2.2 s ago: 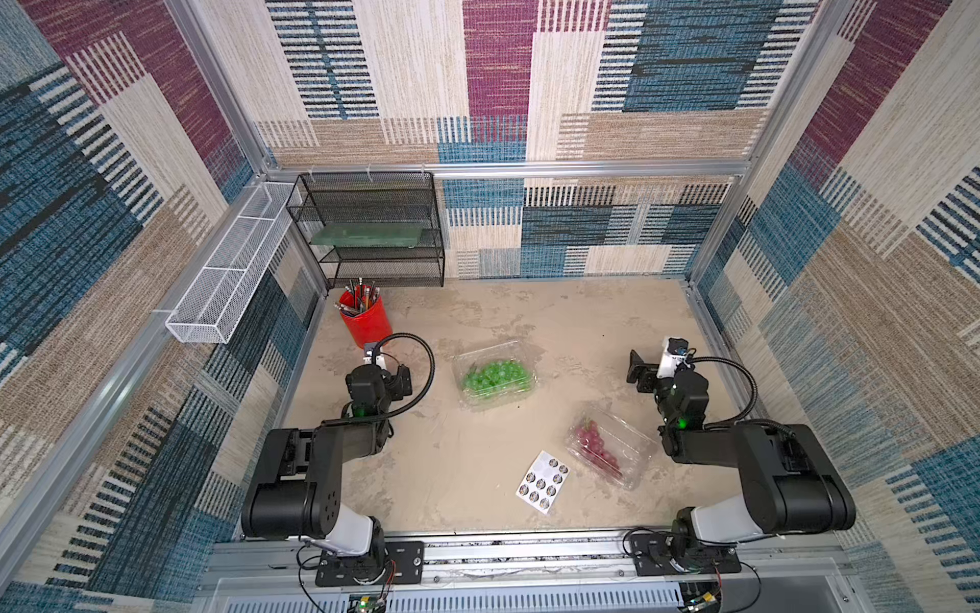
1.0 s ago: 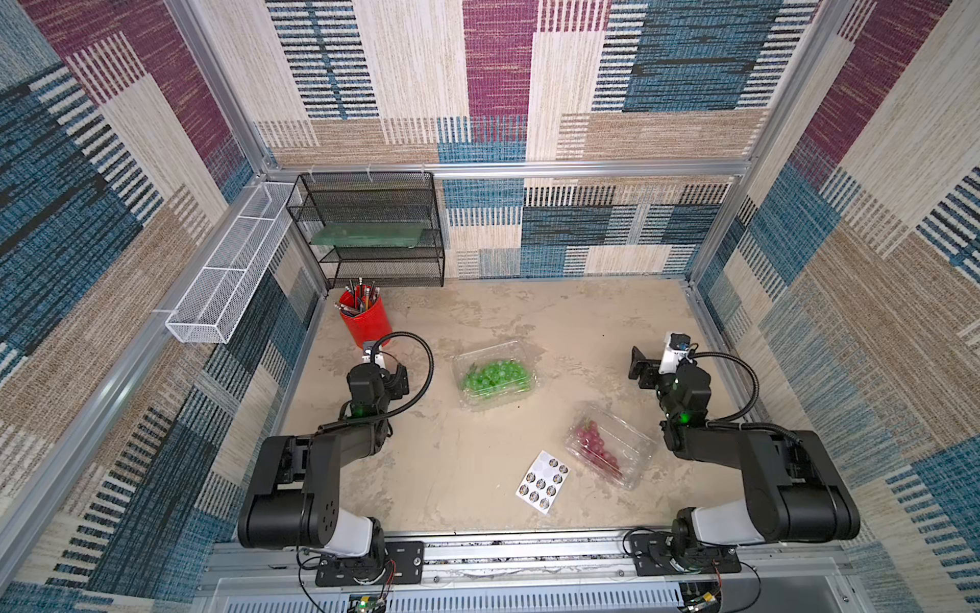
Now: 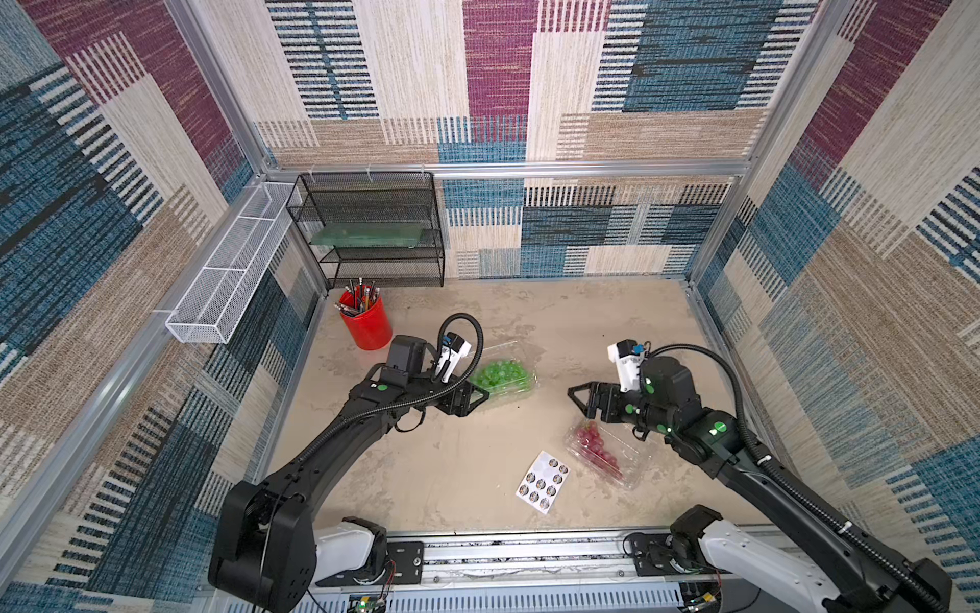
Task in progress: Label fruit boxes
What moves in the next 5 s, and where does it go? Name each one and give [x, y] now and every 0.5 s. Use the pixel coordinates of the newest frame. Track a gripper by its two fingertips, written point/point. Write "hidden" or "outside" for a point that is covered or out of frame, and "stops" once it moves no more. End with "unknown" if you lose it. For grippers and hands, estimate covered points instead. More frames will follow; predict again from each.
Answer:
white sticker sheet: [542, 481] [542, 481] [542, 481] [540, 481] [534, 479] [531, 478] [531, 478] [531, 478] [531, 478] [531, 478] [532, 464]
clear box of red grapes: [609, 447] [609, 446] [608, 445] [608, 445] [609, 447] [609, 447] [612, 432] [616, 412] stops
small round sticker: [553, 464] [553, 464] [553, 464] [551, 463] [542, 459] [539, 457] [539, 457] [539, 457] [539, 457] [539, 457] [538, 444]
robot's left gripper: [466, 384]/[488, 395] [474, 391]/[495, 400] [473, 390]/[496, 399] [474, 390]/[497, 400] [473, 391]/[496, 401] [474, 391]/[497, 401] [474, 391]/[497, 402] [474, 391]/[497, 402] [486, 401]/[506, 413] stops
robot's right gripper: [570, 391]/[596, 393] [547, 478]/[561, 482] [553, 490]/[568, 496] [550, 480]/[564, 486] [544, 474]/[553, 477] [545, 473]/[553, 476] [565, 460]/[580, 464] [561, 460]/[574, 462] [548, 483]/[559, 488] [544, 479]/[552, 482] [543, 477]/[546, 478]

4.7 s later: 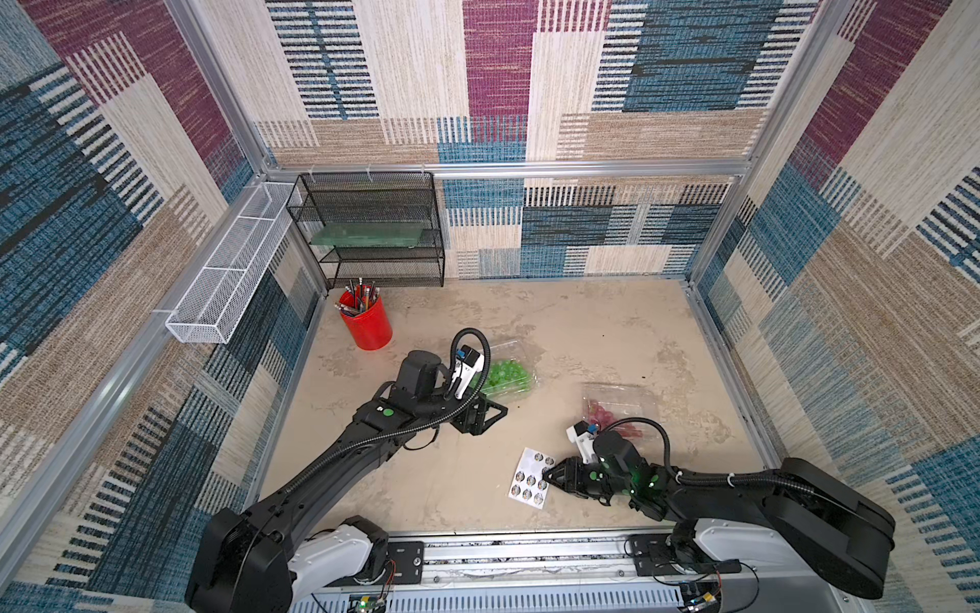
white sticker sheet: [531, 478] [532, 455] [536, 428] [535, 412] [531, 423] [529, 423] [528, 421] [528, 420] [526, 414] [523, 404] [521, 400]
small round sticker: [539, 457] [537, 435] [536, 409] [534, 406] [532, 421] [531, 421] [531, 420] [531, 420] [530, 412] [528, 400] [527, 393]
robot's left gripper: [486, 398]/[506, 411] [484, 397]/[505, 410] [492, 390]/[508, 410] [509, 390]/[512, 428] [517, 404]/[518, 440] [525, 418]/[524, 439] [527, 423]/[526, 435] [527, 427]/[527, 429] [523, 421]/[523, 421] [525, 403]/[525, 403] [528, 402]/[528, 402]
robot's right gripper: [544, 477]/[550, 480] [542, 473]/[544, 474] [544, 436]/[545, 435] [551, 425]/[551, 423] [545, 434]/[545, 432] [541, 429]/[541, 427] [540, 431]/[540, 429] [539, 430]/[539, 428] [557, 413]/[561, 392] [549, 429]/[552, 409] [542, 419]/[546, 401]

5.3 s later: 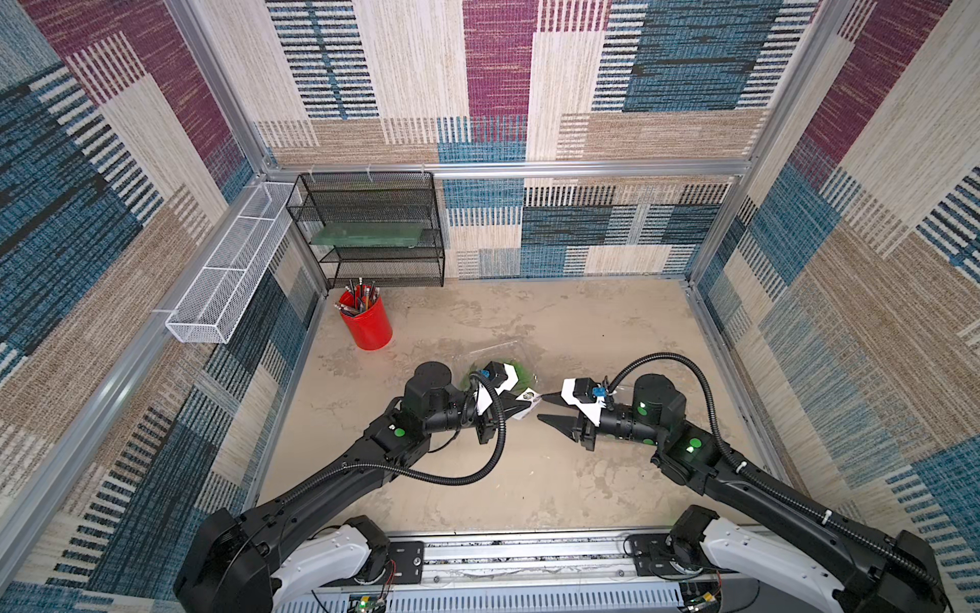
robot's right gripper: [538, 415]/[543, 398] [536, 411]/[540, 395] [538, 409]/[543, 394] [542, 410]/[547, 396] [534, 405]/[538, 391] [532, 401]/[535, 392] [535, 398]/[537, 392] [537, 395]/[537, 393] [546, 400]/[553, 378] [546, 427]/[547, 401] [547, 420]/[547, 419]

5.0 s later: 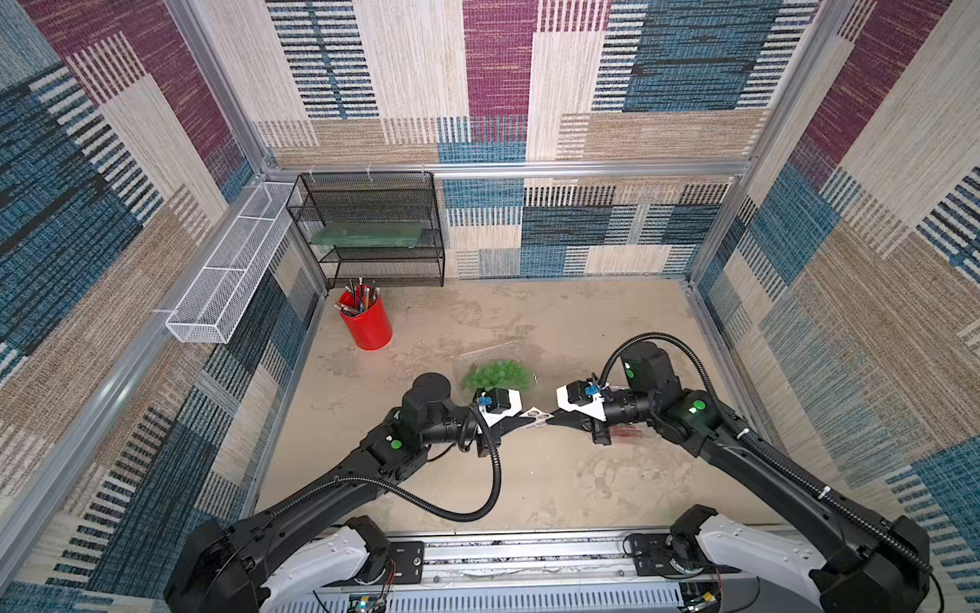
white sticker sheet: [531, 415] [531, 415] [528, 410] [526, 402] [530, 395] [530, 388] [527, 388] [535, 390] [536, 391] [531, 390] [526, 388]
small round sticker: [534, 412] [534, 414] [531, 409] [529, 396] [532, 390] [534, 395] stops
robot's left gripper: [534, 418]/[534, 420] [535, 419]/[535, 421] [534, 417]/[534, 417] [529, 400]/[529, 400] [534, 394]/[534, 395] [538, 401]/[538, 402] stops
robot's right gripper: [547, 420]/[547, 419] [546, 417]/[546, 416] [547, 418]/[547, 413] [562, 421]/[564, 402] [548, 411]/[551, 394] [541, 405]/[544, 390] [540, 404]/[541, 394] [548, 392]/[550, 387] [546, 412]/[548, 398] [540, 409]/[542, 398] [539, 409]/[540, 402]

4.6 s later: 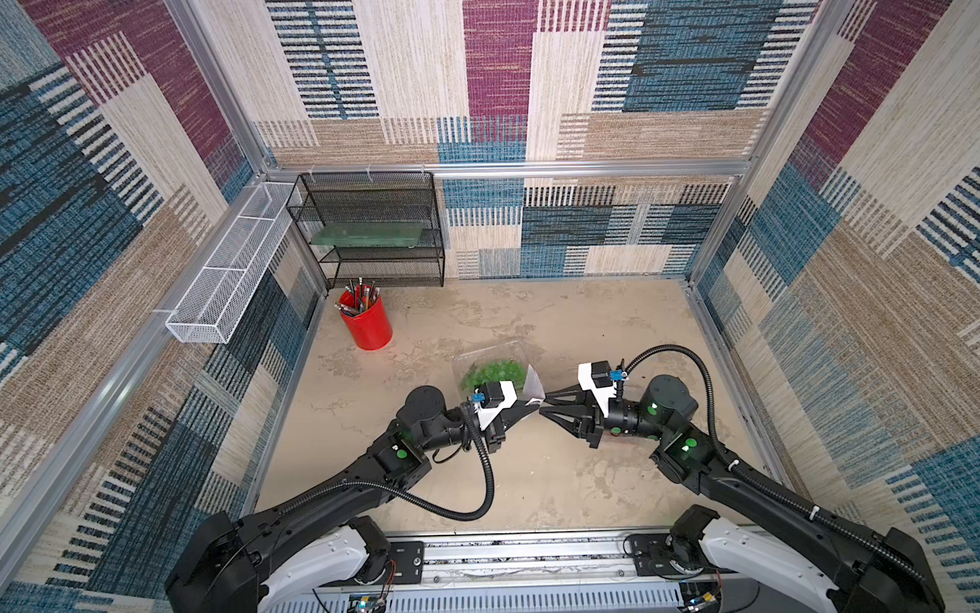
white sticker sheet: [530, 389] [525, 388] [529, 390] [533, 389] [534, 386] [533, 387] [531, 403] [536, 431] [537, 442] [524, 448] [517, 453]
small round sticker: [536, 402] [537, 402] [537, 402] [538, 403] [545, 398] [555, 386] [569, 368] [585, 354] [585, 356] [579, 362] [560, 362]
robot's left gripper: [538, 405]/[538, 406] [539, 407]/[539, 407] [538, 407]/[538, 407] [538, 407]/[538, 407] [534, 404]/[534, 405] [526, 395]/[527, 396] [530, 411]/[530, 411] [544, 424]/[545, 425] [548, 432]/[548, 432] [514, 433]/[520, 434] [492, 422]/[508, 424]
robot's right gripper: [540, 410]/[541, 398] [540, 409]/[540, 403] [542, 404]/[543, 399] [543, 402]/[543, 401] [553, 399]/[553, 398] [560, 394]/[561, 393] [577, 369]/[577, 369] [588, 360]/[588, 360] [588, 363]/[589, 362] [586, 366]/[586, 366] [562, 368]/[563, 367]

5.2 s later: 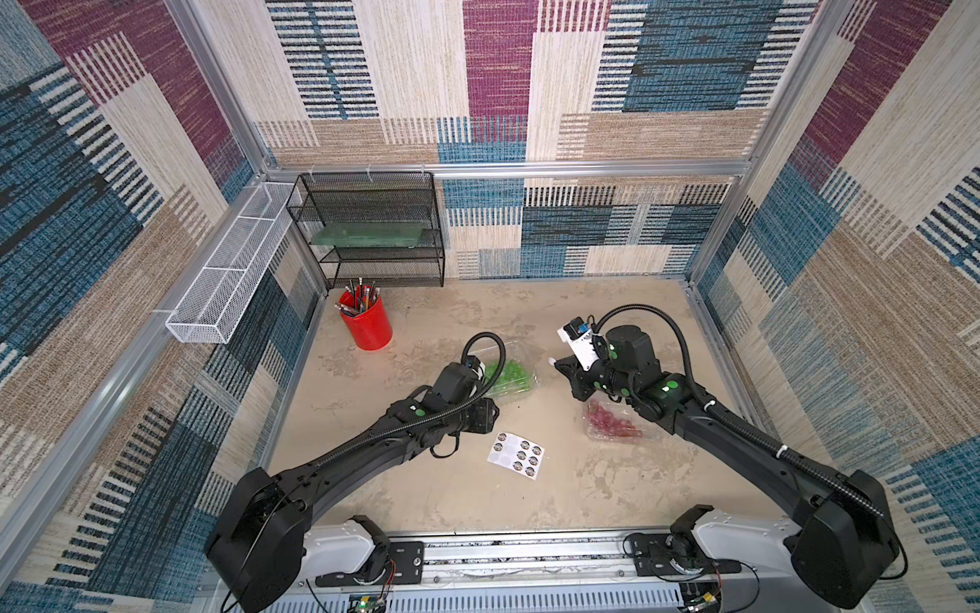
robot's left gripper: [481, 410]/[498, 412] [438, 380]/[457, 374] [431, 371]/[444, 359] [441, 365]/[449, 357] [441, 363]/[449, 356] [441, 364]/[449, 356] [443, 363]/[450, 356] [468, 357]/[469, 355] [486, 352]/[486, 352] [493, 361]/[493, 361] [491, 366]/[491, 366]
robot's right gripper: [556, 365]/[556, 364] [523, 355]/[524, 354] [510, 352]/[510, 351] [496, 356]/[496, 355] [493, 360]/[493, 359] [493, 365]/[493, 364] stops

